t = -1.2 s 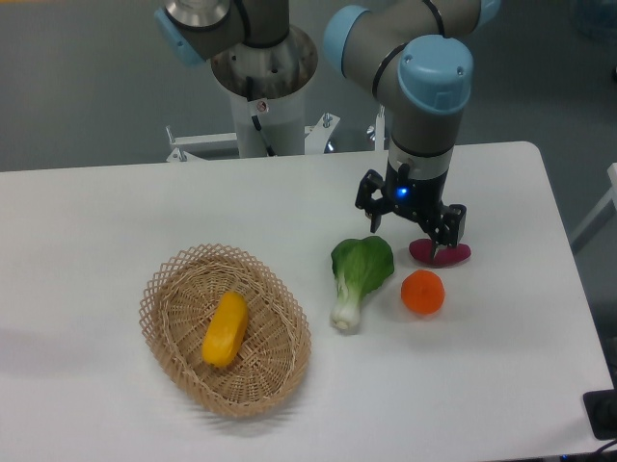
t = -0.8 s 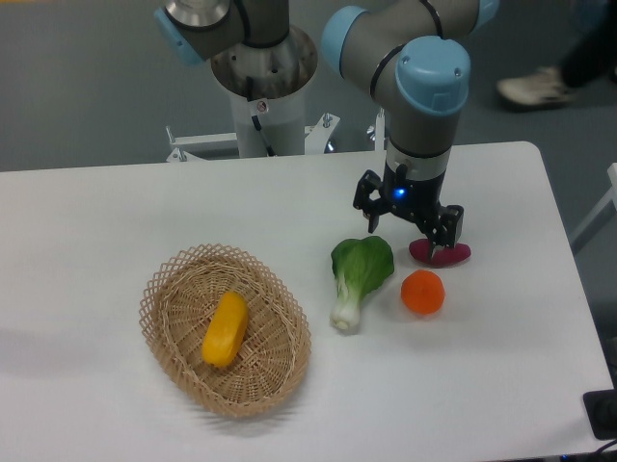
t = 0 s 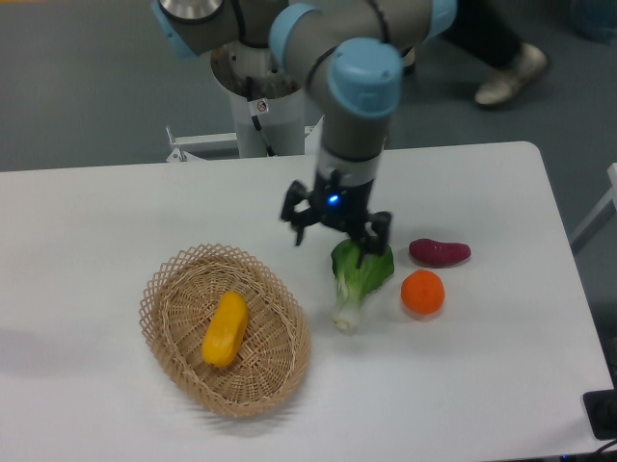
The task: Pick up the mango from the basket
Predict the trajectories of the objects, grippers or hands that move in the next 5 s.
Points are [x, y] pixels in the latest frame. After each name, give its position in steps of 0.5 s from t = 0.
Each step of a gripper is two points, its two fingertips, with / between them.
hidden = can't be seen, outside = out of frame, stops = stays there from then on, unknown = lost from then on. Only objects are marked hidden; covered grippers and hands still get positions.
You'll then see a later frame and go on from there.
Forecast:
yellow mango: [225, 329] [225, 329] [225, 329] [225, 329] [225, 329] [225, 329] [223, 329] [237, 328] [277, 320] [367, 285] [419, 260]
gripper: [358, 260]/[303, 240] [284, 308]/[227, 295] [257, 336]/[202, 323] [246, 345]/[194, 332] [245, 347]/[195, 333] [244, 345]/[194, 332] [238, 344]/[200, 334] [234, 344]/[203, 335] [294, 334]/[259, 326] [391, 295]/[354, 284] [447, 266]/[410, 252]

